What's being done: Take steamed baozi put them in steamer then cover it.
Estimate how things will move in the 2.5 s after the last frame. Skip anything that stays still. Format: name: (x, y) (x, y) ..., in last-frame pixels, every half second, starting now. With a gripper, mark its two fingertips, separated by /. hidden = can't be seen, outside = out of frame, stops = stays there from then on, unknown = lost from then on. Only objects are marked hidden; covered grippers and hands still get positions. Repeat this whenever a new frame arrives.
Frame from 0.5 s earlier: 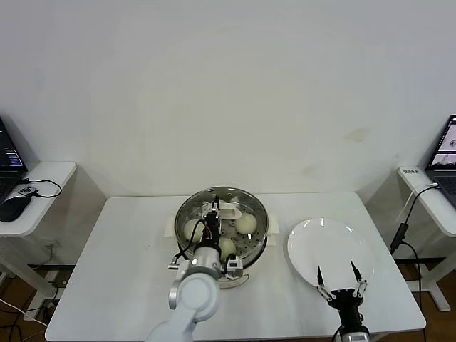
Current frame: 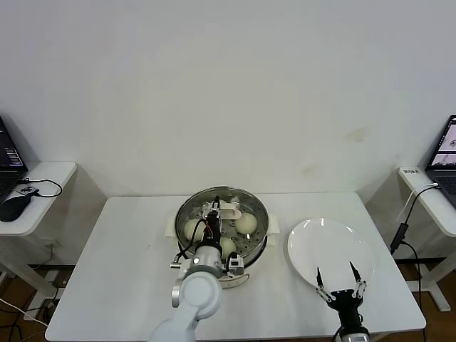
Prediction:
robot's left gripper: (219, 197)/(220, 198) (219, 195)/(220, 201) (212, 194)/(217, 213) (170, 220)/(195, 239) (109, 260)/(144, 264) (99, 292)/(133, 290)
robot's right gripper: (352, 263)/(321, 267) (350, 264)/(319, 268) (348, 265)/(317, 270) (348, 265)/(316, 270) (341, 280)/(310, 287) (331, 291)/(301, 299)

